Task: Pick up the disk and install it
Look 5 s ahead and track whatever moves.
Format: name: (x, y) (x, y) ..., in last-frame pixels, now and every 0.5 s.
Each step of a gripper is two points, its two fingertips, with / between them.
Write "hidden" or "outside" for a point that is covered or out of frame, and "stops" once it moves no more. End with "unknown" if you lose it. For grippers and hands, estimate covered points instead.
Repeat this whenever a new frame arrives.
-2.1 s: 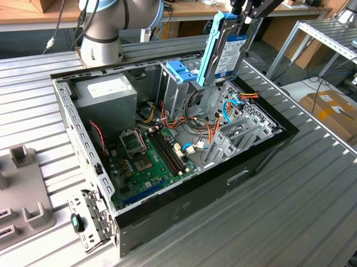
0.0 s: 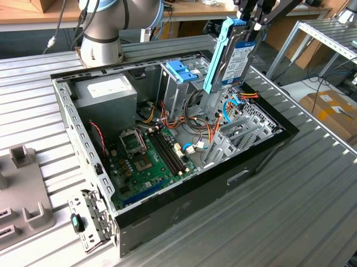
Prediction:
hard disk in blue caddy: (233, 55) (234, 56) (236, 58) (238, 59) (240, 60) (242, 62) (244, 63) (248, 66) (252, 69) (257, 72) (260, 75)
black Robotiq gripper: (243, 33)/(249, 41) (245, 34)/(251, 42) (247, 35)/(253, 44) (249, 37)/(255, 45) (251, 38)/(257, 46) (253, 40)/(259, 48) (255, 41)/(262, 50) (259, 44)/(266, 52) (263, 47)/(270, 55) (268, 50)/(274, 58) (272, 53)/(279, 61)

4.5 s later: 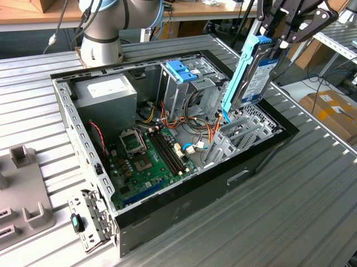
hard disk in blue caddy: (257, 72) (260, 75) (264, 78) (265, 79) (265, 80) (266, 81) (265, 83) (263, 86) (261, 90) (260, 93) (257, 96)
black Robotiq gripper: (268, 50)/(274, 58) (272, 53)/(279, 61) (276, 56)/(283, 65) (276, 57)/(284, 65) (277, 58)/(284, 66) (278, 59)/(285, 67) (277, 60)/(284, 69) (274, 64)/(281, 73) (272, 68)/(278, 76) (270, 70)/(277, 79) (267, 74)/(274, 82)

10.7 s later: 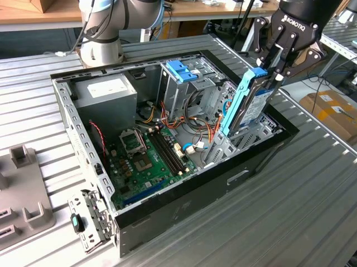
hard disk in blue caddy: (254, 102) (253, 103) (253, 103) (253, 104) (252, 105) (250, 109) (248, 113) (245, 117) (244, 120) (241, 124) (239, 128)
black Robotiq gripper: (263, 81)/(270, 90) (263, 83)/(269, 91) (262, 83)/(269, 91) (262, 84)/(269, 92) (261, 85)/(267, 93) (259, 89)/(265, 97) (255, 94)/(262, 102) (253, 99)/(260, 107) (251, 102)/(258, 110) (248, 107)/(255, 114) (245, 112)/(252, 119)

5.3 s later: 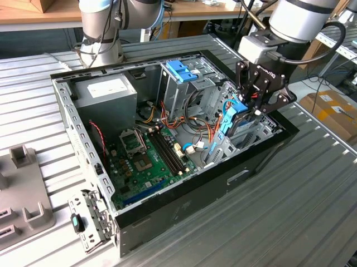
hard disk in blue caddy: (238, 130) (236, 133) (235, 136) (234, 138) (232, 141) (230, 144) stops
black Robotiq gripper: (244, 115)/(250, 122) (242, 119)/(248, 126) (240, 120)/(247, 128) (238, 118)/(247, 128) (236, 116)/(247, 128) (235, 114)/(248, 127) (237, 111)/(250, 123) (239, 109)/(251, 121) (240, 108)/(252, 120) stops

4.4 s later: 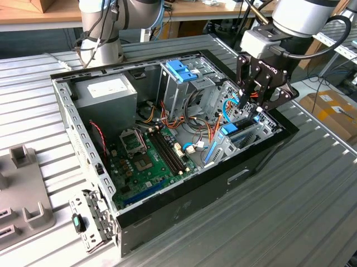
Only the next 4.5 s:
black Robotiq gripper: (240, 108)/(252, 120) (239, 107)/(251, 118) (239, 106)/(250, 116) (239, 104)/(250, 114) stops

